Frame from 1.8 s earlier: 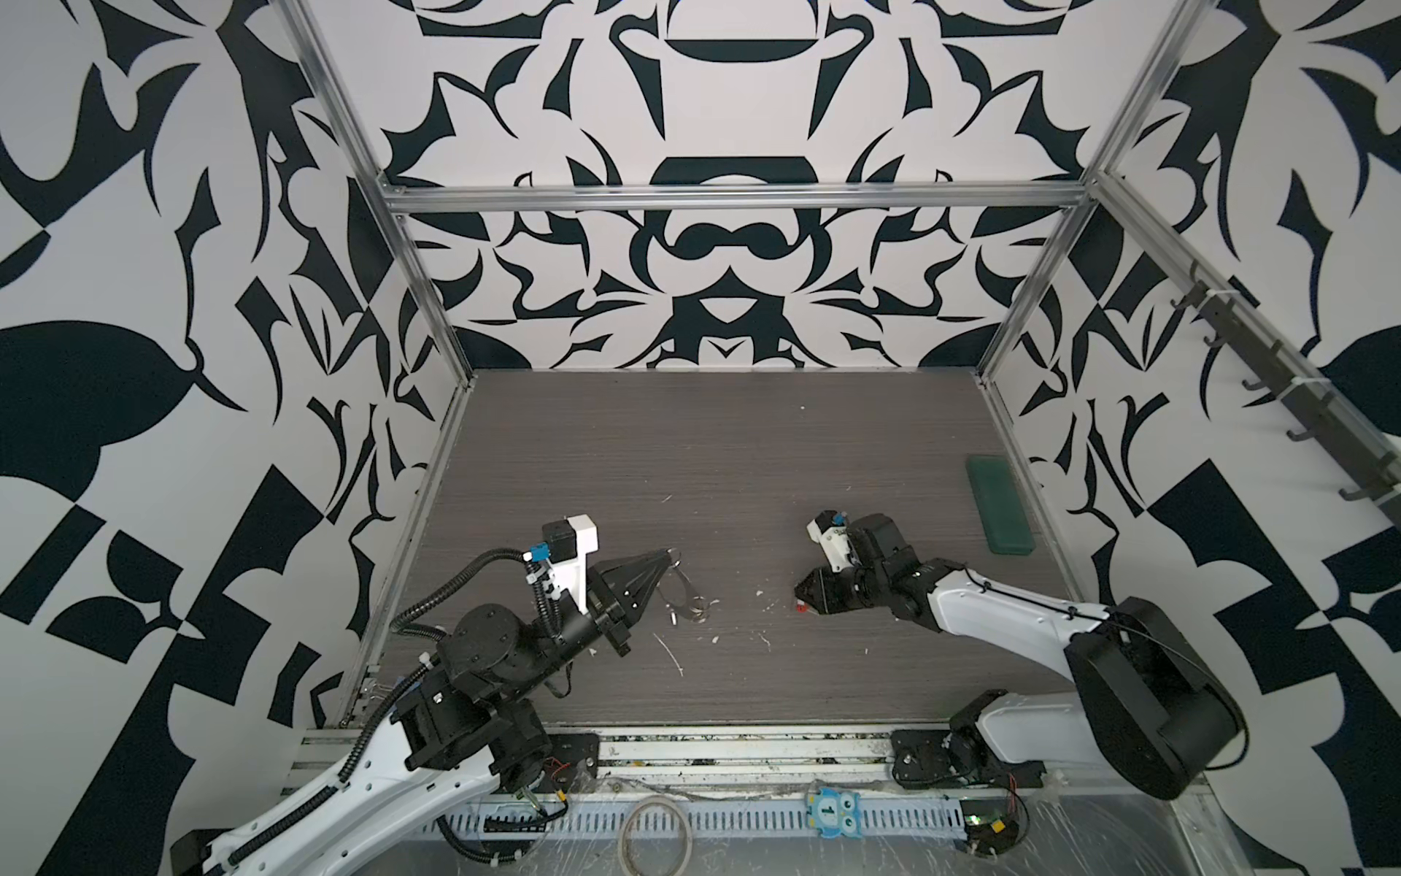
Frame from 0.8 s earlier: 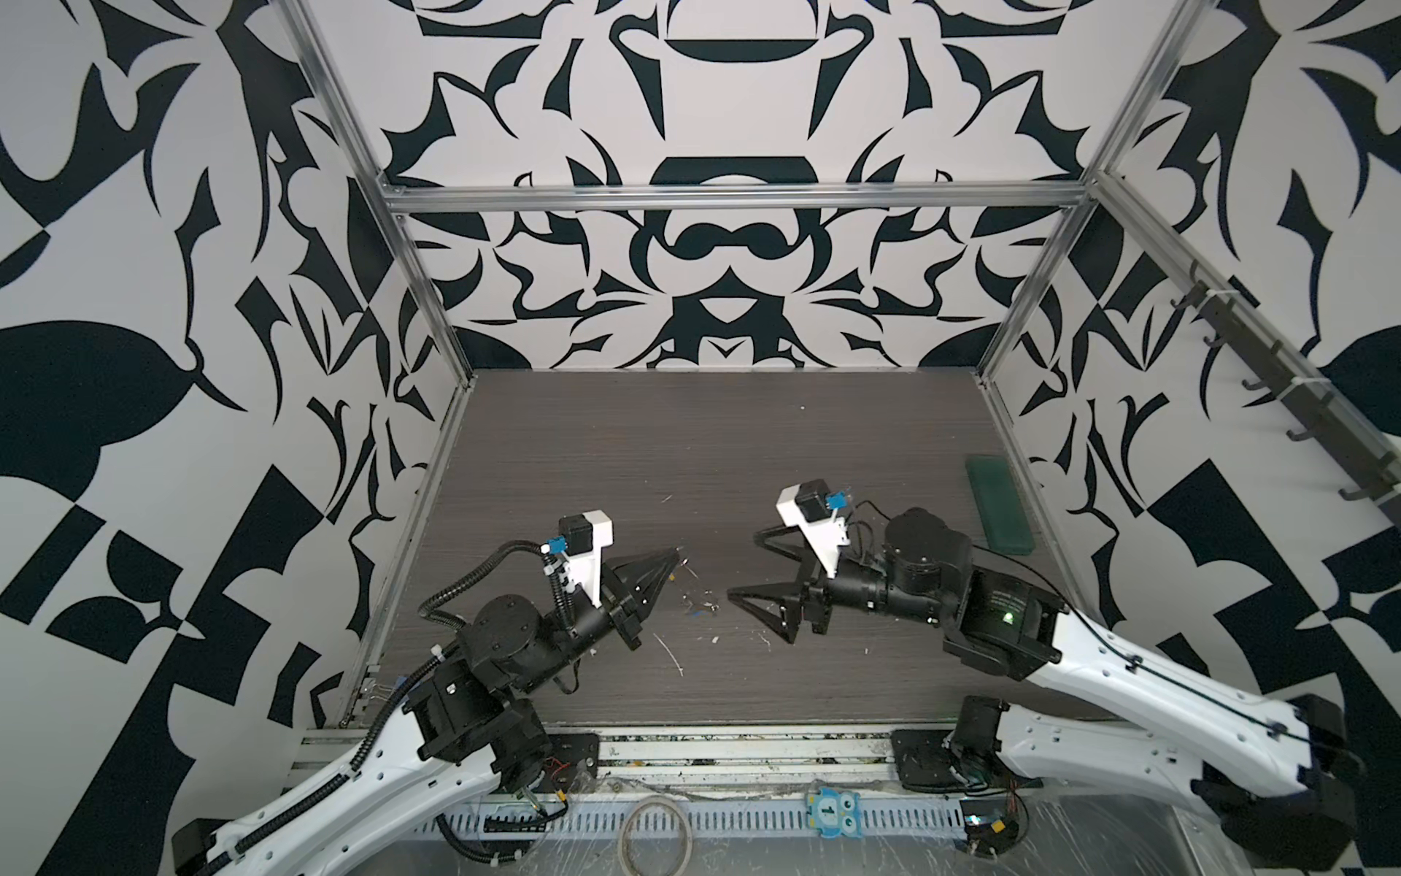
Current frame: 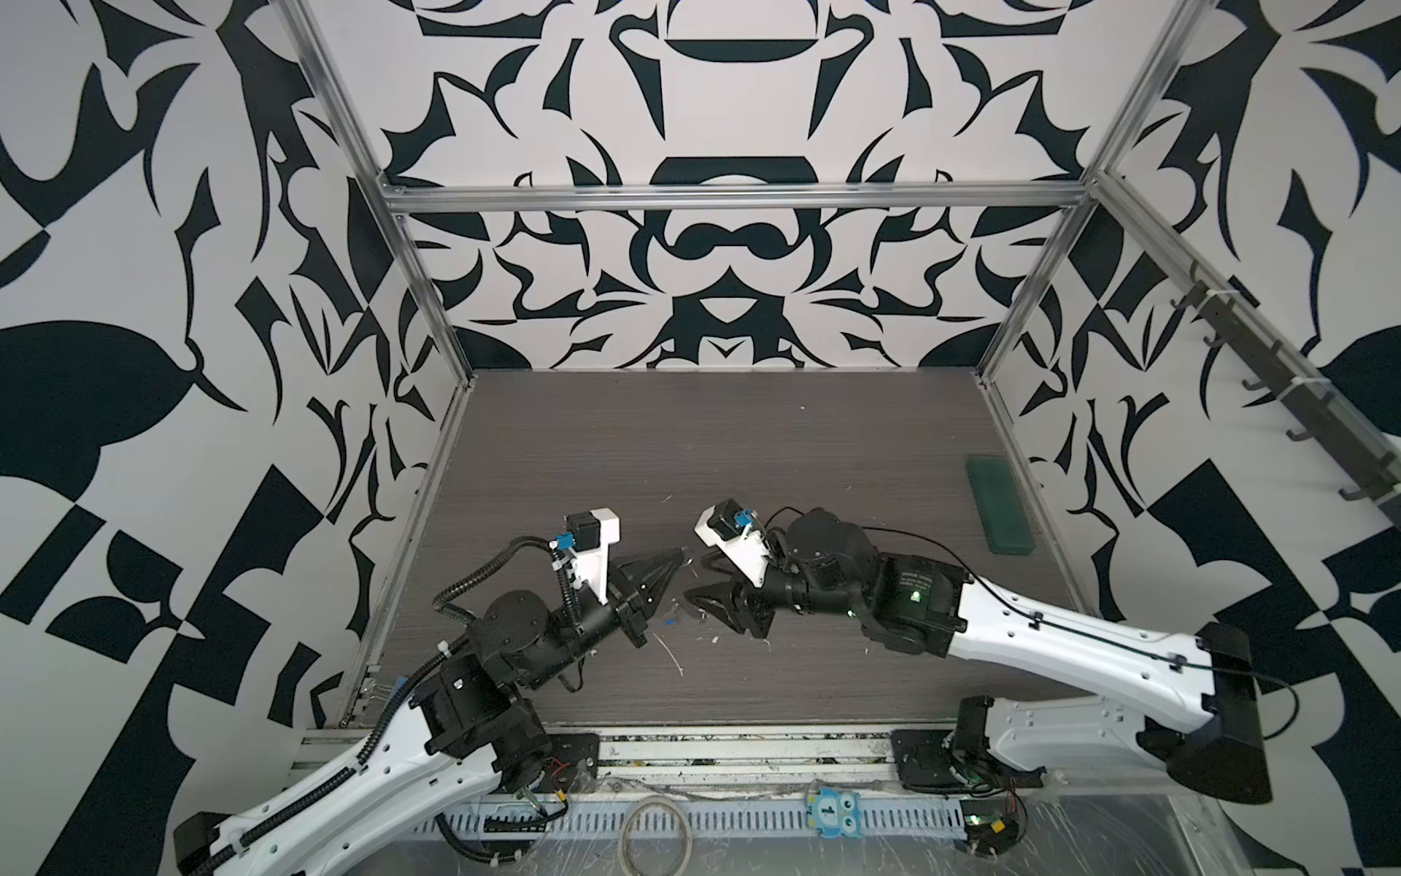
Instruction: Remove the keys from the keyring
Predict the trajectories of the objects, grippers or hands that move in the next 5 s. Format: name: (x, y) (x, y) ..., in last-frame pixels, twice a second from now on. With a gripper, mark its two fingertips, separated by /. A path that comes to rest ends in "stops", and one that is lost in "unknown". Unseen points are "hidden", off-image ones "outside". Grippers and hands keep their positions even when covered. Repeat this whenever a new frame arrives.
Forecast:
large metal keyring with yellow sleeve: (681, 591) (687, 591) (696, 576) (715, 594) (728, 606) (731, 569) (723, 528) (713, 518) stops
key with blue tag: (672, 618) hidden (714, 589) (686, 636) hidden hidden hidden hidden hidden (711, 583) (715, 586)
left gripper: (683, 552)/(685, 556) (687, 554)/(690, 558) (670, 550)/(690, 572) (692, 572)/(709, 593) (712, 592)/(719, 604) (720, 561)/(723, 567) (714, 523)/(718, 529) (704, 513)/(708, 520) stops
right gripper: (705, 563)/(683, 593) (692, 572)/(690, 576) (716, 552)/(716, 556) (732, 563)/(732, 569) (742, 569)/(742, 576) (763, 549)/(756, 567) (773, 550)/(760, 575) (746, 572)/(728, 602) (728, 567)/(715, 591) (718, 567)/(712, 580) (714, 571)/(711, 578)

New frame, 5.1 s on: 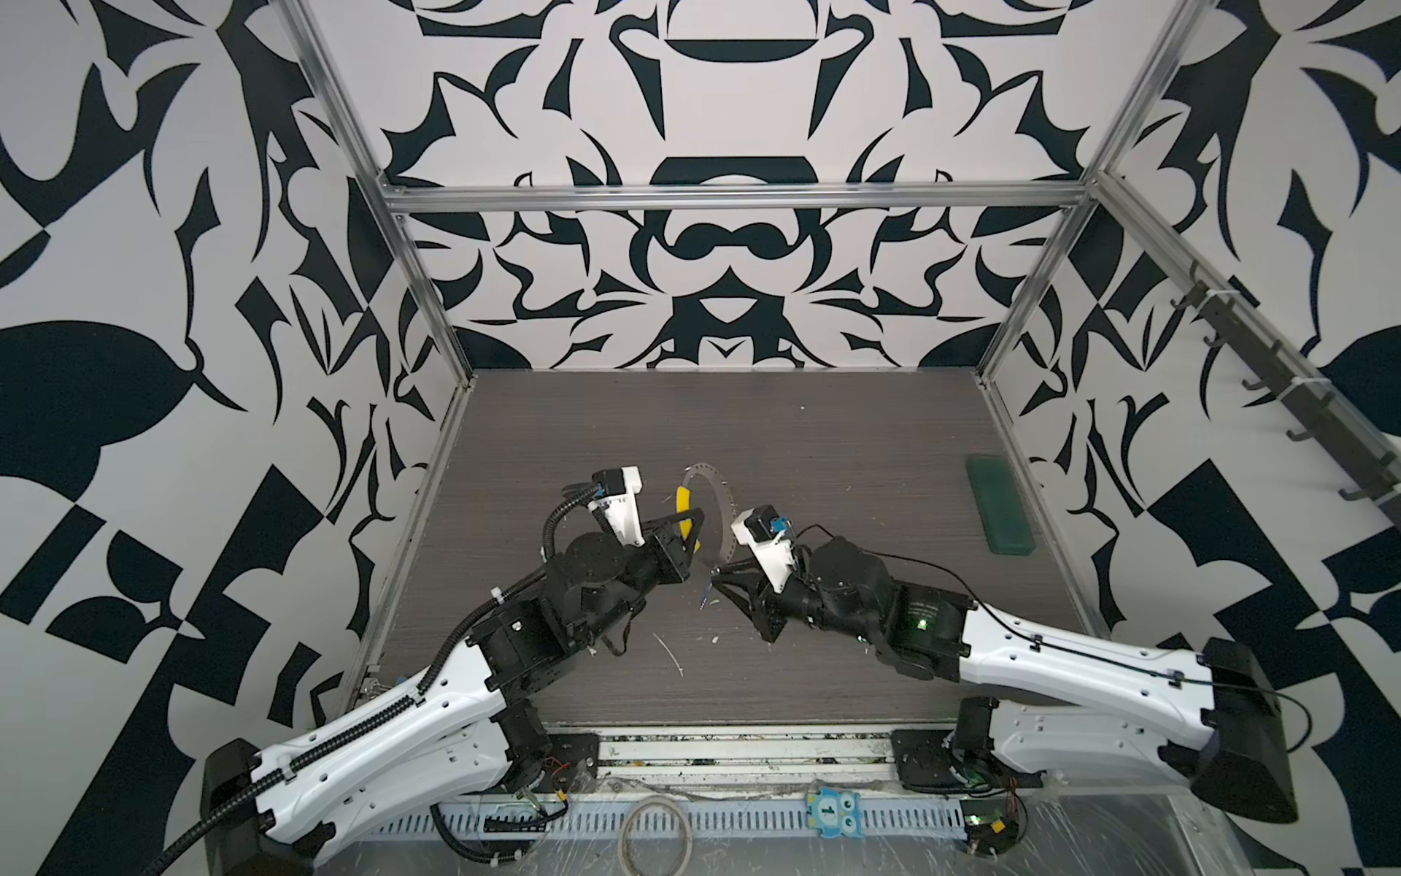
large metal keyring with yellow sleeve: (707, 515) (705, 515) (703, 516) (700, 523) (710, 544) (738, 572) (757, 610) (753, 654) (751, 662) (737, 647) (732, 630)
key with blue tag: (716, 587) (707, 596) (710, 590) (717, 581) (727, 570) (740, 568) (749, 590) (753, 627) (748, 630) (746, 629) (741, 615)
left gripper: (698, 510)/(703, 517) (696, 510)/(700, 517) (694, 511)/(699, 518) (694, 517)/(699, 523) (690, 535)/(701, 541) (675, 564)/(695, 570) (698, 578)/(715, 592) (724, 594)/(734, 608) (739, 607)/(741, 613) (742, 605)/(742, 610) (746, 589)/(746, 593)
right gripper: (714, 572)/(711, 578) (714, 572)/(711, 576) (717, 570)/(715, 574) (723, 565)/(721, 570) (731, 560)/(728, 564) (746, 551)/(743, 558) (756, 576)/(755, 583) (752, 602)/(752, 608) (749, 607)/(749, 613) (750, 603)/(750, 610) (770, 569)/(765, 590)

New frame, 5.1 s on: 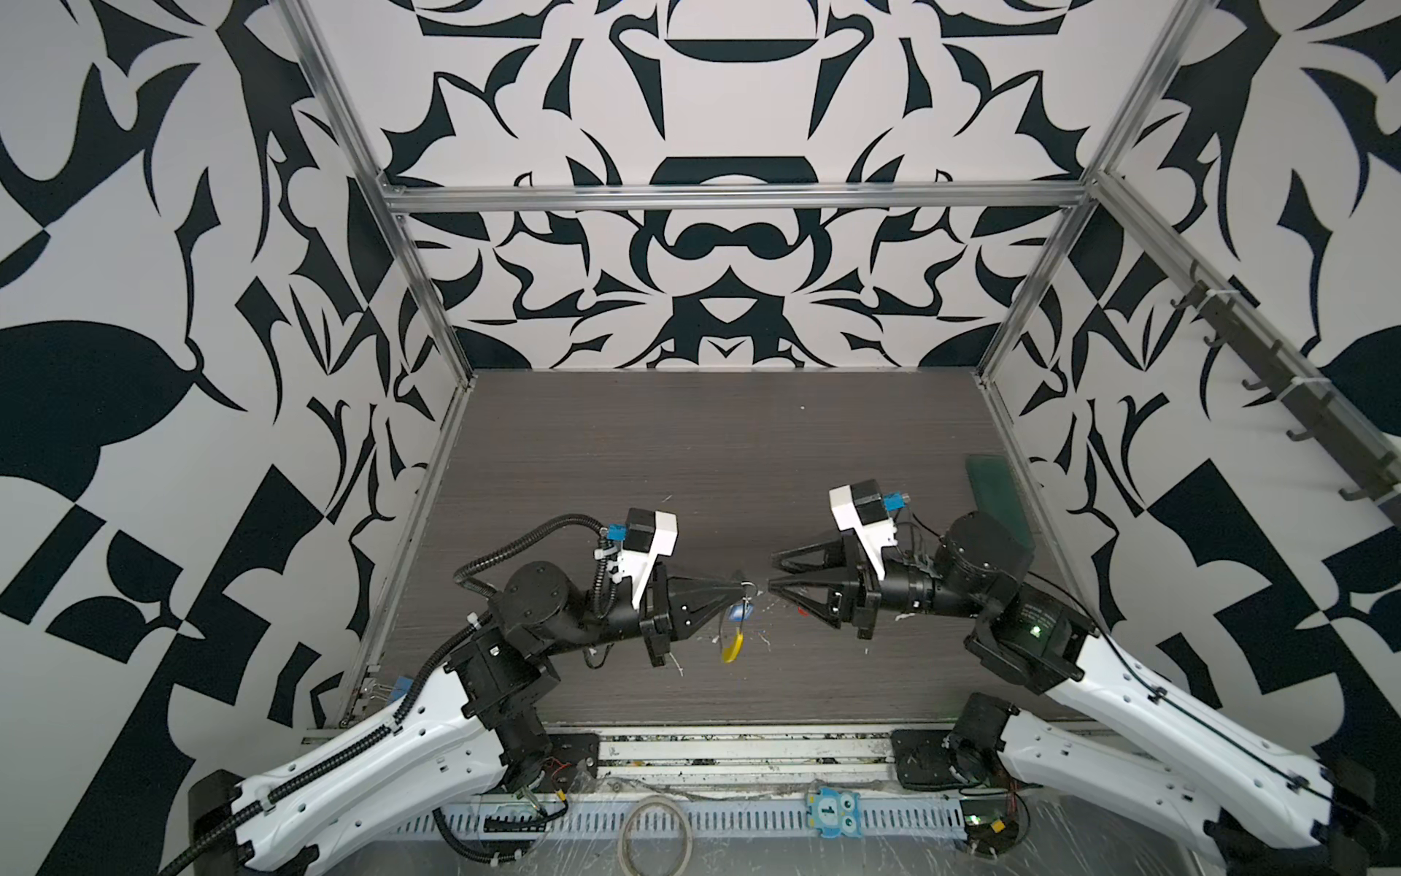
large metal keyring with yellow sleeve: (731, 626) (755, 618) (742, 608) (733, 596) (730, 593) (709, 593) (718, 600) (746, 602) (742, 614) (738, 626) (743, 648)
key with blue tag: (740, 611) (749, 596) (742, 582) (739, 574) (733, 576) (729, 576) (731, 574) (740, 576) (745, 593) (751, 611) (751, 631)
left gripper: (746, 585)/(746, 589) (744, 567)/(744, 572) (742, 554)/(742, 558) (737, 550)/(737, 554) (733, 550)/(733, 554) (733, 550)/(733, 554) (733, 550)/(733, 554) (736, 550)/(736, 554) (719, 557)/(722, 570) (703, 565)/(709, 587) (724, 595)/(729, 613)
right gripper: (775, 561)/(768, 585) (764, 545)/(760, 572) (755, 547)/(751, 573) (751, 545)/(748, 561) (777, 542)/(768, 563) (744, 552)/(733, 572) (738, 550)/(736, 563) (740, 550)/(738, 558) (744, 565)/(743, 573) (749, 580)/(749, 587) (749, 600)/(749, 607)

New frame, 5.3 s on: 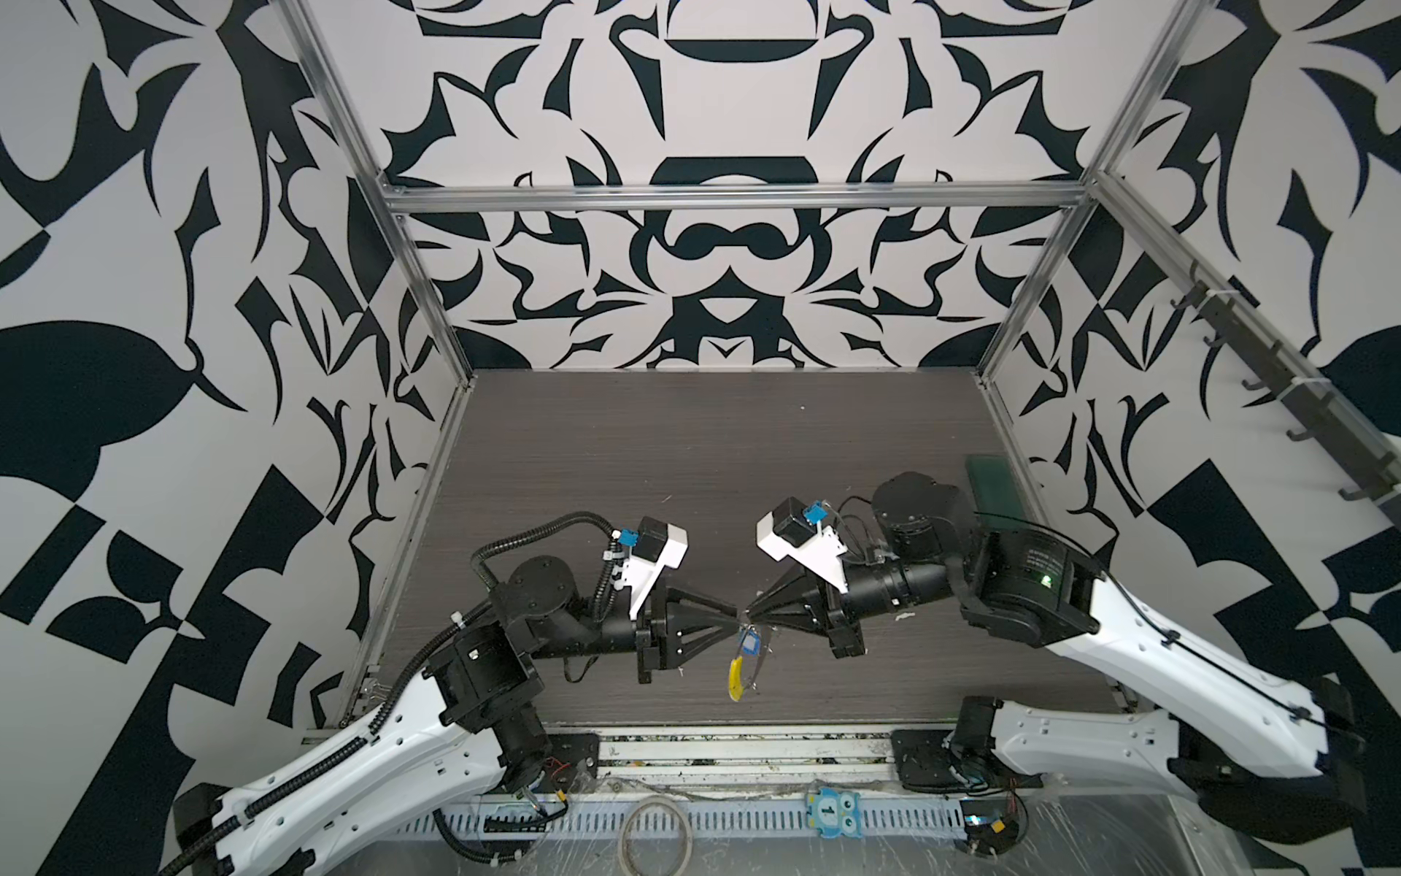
large metal keyring with yellow sleeve: (746, 659) (743, 663) (739, 653) (730, 630) (727, 610) (739, 601) (742, 609) (753, 623) (764, 640) (759, 650) (753, 649)
key with blue tag: (751, 642) (747, 643) (744, 633) (744, 609) (746, 586) (743, 583) (742, 590) (745, 605) (749, 620) stops
left gripper: (736, 611)/(740, 626) (739, 618)/(740, 625) (736, 609)/(736, 613) (738, 586)/(738, 591) (745, 568)/(745, 572) (741, 560)/(741, 564) (738, 566)/(738, 574) (735, 580)/(735, 594) (736, 594)/(737, 611) (742, 603)/(742, 611) (744, 605)/(744, 611)
right gripper: (749, 611)/(749, 618) (743, 614)/(743, 621) (755, 595)/(753, 614) (759, 562)/(752, 590) (764, 545)/(756, 572) (752, 548)/(749, 561) (748, 559)/(746, 567) (750, 576)/(749, 584) (751, 593)/(751, 600) stops

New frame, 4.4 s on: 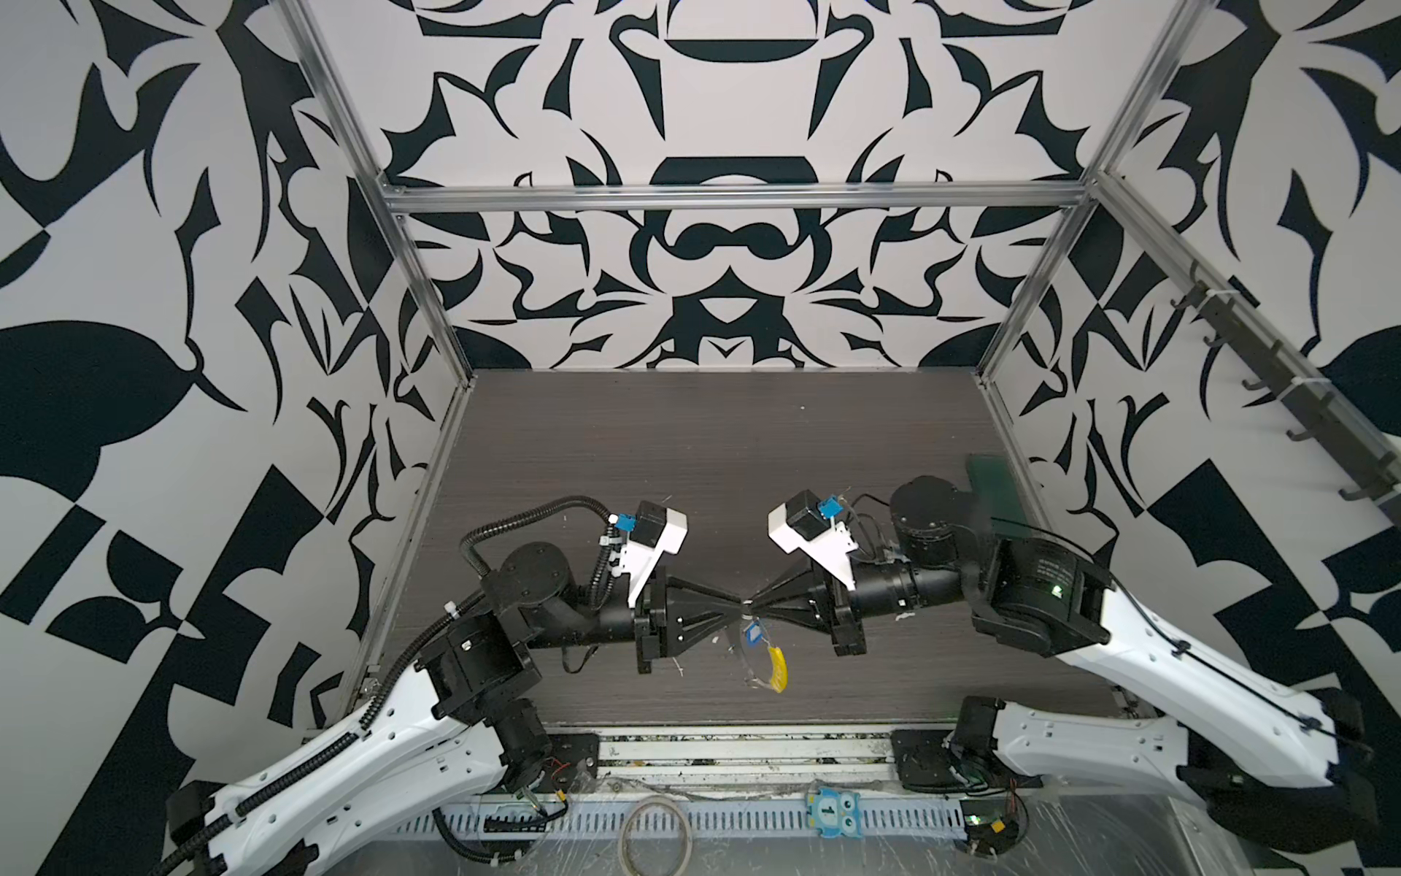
large metal keyring with yellow sleeve: (760, 650) (754, 649) (751, 645) (749, 620) (746, 593) (745, 588) (743, 583) (726, 593) (717, 608) (724, 628) (729, 633)
key with blue tag: (751, 633) (749, 630) (748, 623) (741, 599) (733, 576) (729, 569) (727, 562) (722, 569) (720, 585) (724, 606) (726, 618)
left gripper: (742, 602)/(742, 611) (743, 605)/(743, 611) (744, 602)/(744, 607) (738, 578)/(738, 584) (729, 556)/(729, 560) (723, 551)/(723, 555) (721, 543)/(721, 549) (716, 551)/(716, 556) (715, 566)/(715, 571) (720, 586)/(720, 591) (721, 590)/(721, 594)
right gripper: (751, 604)/(751, 611) (746, 603)/(746, 610) (751, 589)/(747, 608) (766, 570)/(752, 607) (765, 565)/(747, 600) (750, 565)/(736, 587) (745, 569)/(737, 581) (733, 582)/(724, 603) (734, 581)/(722, 611) (757, 555)/(744, 588) (733, 573)/(728, 602)

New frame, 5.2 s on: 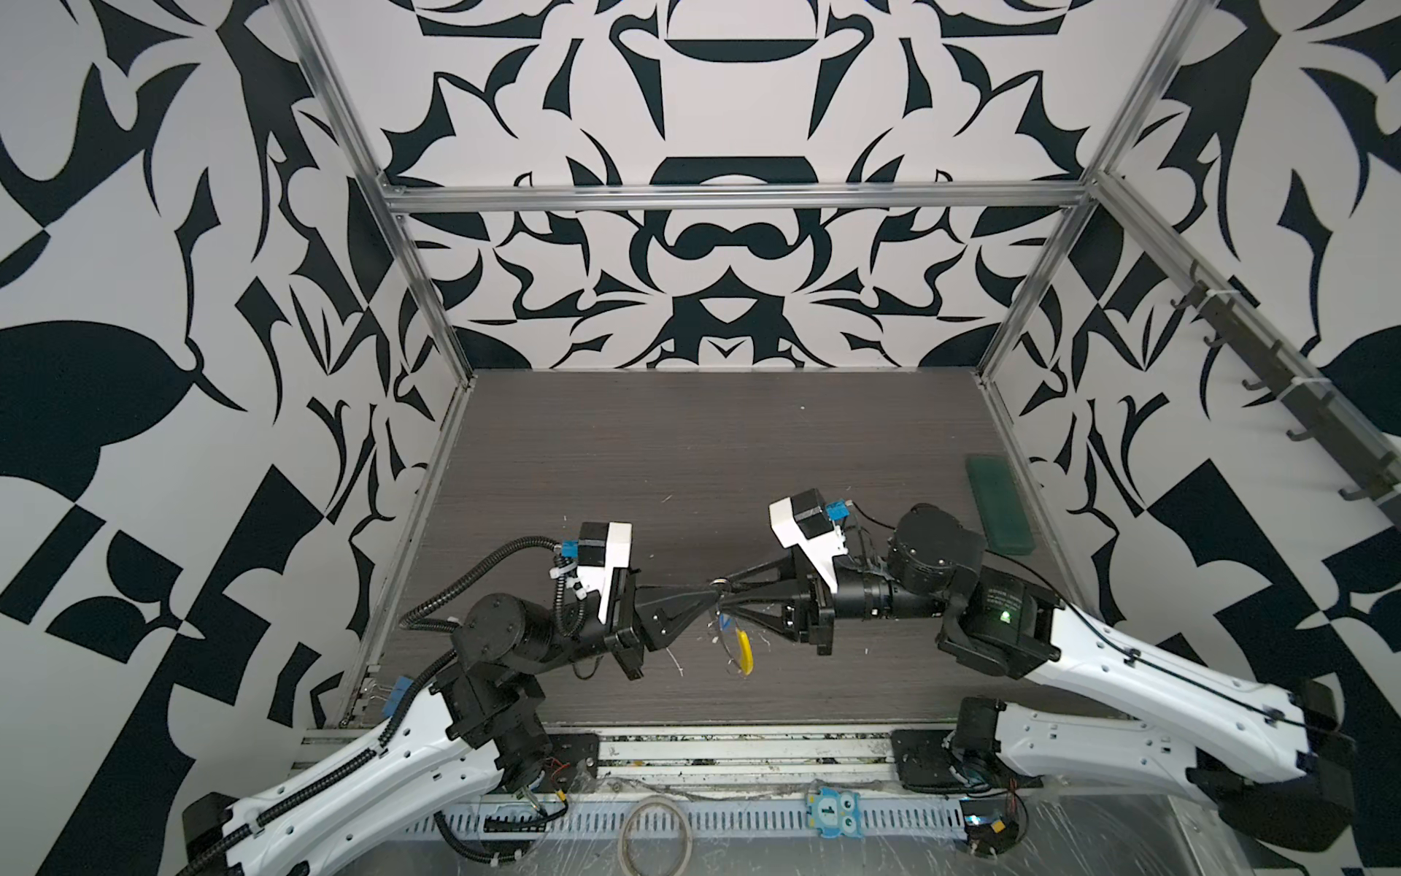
large metal keyring with yellow sleeve: (733, 633) (729, 633) (739, 642) (740, 652) (742, 667) (744, 668) (744, 652) (736, 635) (730, 631) stops
key with blue tag: (725, 620) (720, 613) (736, 624) (742, 631) (748, 641) (745, 642) (740, 631) (733, 615) stops
left gripper: (720, 589)/(720, 593) (718, 591)/(718, 598) (715, 590)/(716, 608) (728, 604)/(730, 617) (739, 617)/(740, 624) (742, 618)/(742, 622) (736, 607)/(736, 612) (730, 593)/(730, 597) stops
right gripper: (722, 580)/(720, 607) (718, 587)/(718, 596) (732, 594)/(732, 601) (740, 605)/(740, 612) (748, 613)/(748, 619) (743, 611)/(743, 618) (760, 578)/(754, 609) (753, 581)/(743, 621) (746, 587)/(737, 622) (740, 592)/(733, 619) (733, 598)/(729, 615)

